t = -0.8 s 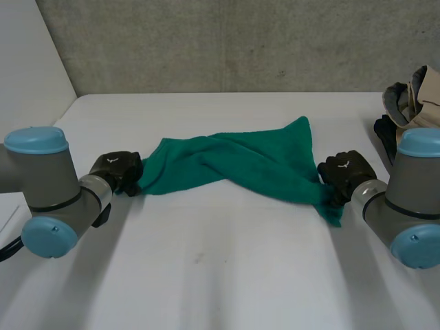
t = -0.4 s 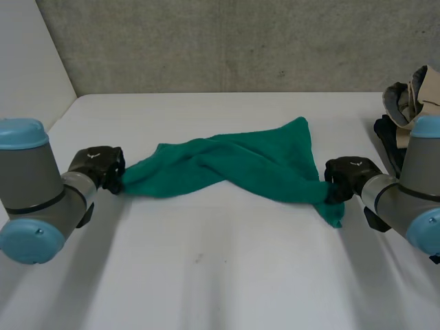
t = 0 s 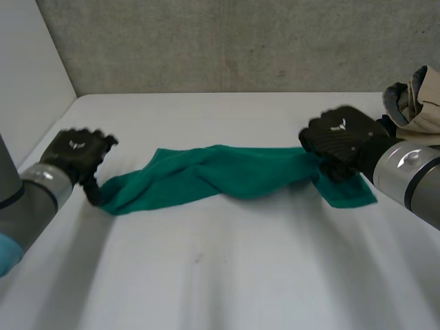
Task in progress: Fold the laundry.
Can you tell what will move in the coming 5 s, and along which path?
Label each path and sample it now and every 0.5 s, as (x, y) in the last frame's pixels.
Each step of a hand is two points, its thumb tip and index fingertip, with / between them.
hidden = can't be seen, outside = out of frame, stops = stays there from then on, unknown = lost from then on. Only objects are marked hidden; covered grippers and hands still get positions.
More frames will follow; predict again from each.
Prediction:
green towel: (238, 177) (239, 133) (235, 116) (216, 191) (215, 191) (224, 175) (234, 172) (237, 36) (224, 117) (217, 166) (217, 166)
left black-gloved robot hand: (97, 201)/(115, 142) (123, 122)/(134, 86) (145, 95)/(150, 77) (144, 242)/(150, 212) (119, 235)/(130, 195) (101, 185)/(108, 166) (98, 131)/(104, 115) (74, 33)/(84, 15) (86, 138)/(91, 118) (90, 203)/(93, 180) (89, 215)/(98, 186)
right black-gloved robot hand: (324, 171)/(307, 150) (336, 100)/(324, 79) (340, 76)/(330, 55) (321, 209)/(306, 189) (327, 209)/(313, 190) (356, 175)/(342, 158) (365, 134)/(354, 124) (382, 27)/(375, 8) (356, 137)/(345, 119) (341, 204)/(329, 187) (342, 208)/(329, 190)

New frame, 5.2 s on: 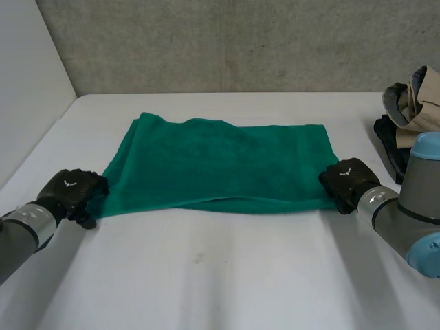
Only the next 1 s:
green towel: (217, 166) (217, 166) (219, 206)
left black-gloved robot hand: (91, 225)/(106, 192) (103, 206)/(110, 188) (69, 257)/(82, 237)
right black-gloved robot hand: (342, 210)/(327, 191) (344, 211)/(331, 195) (388, 252)/(360, 234)

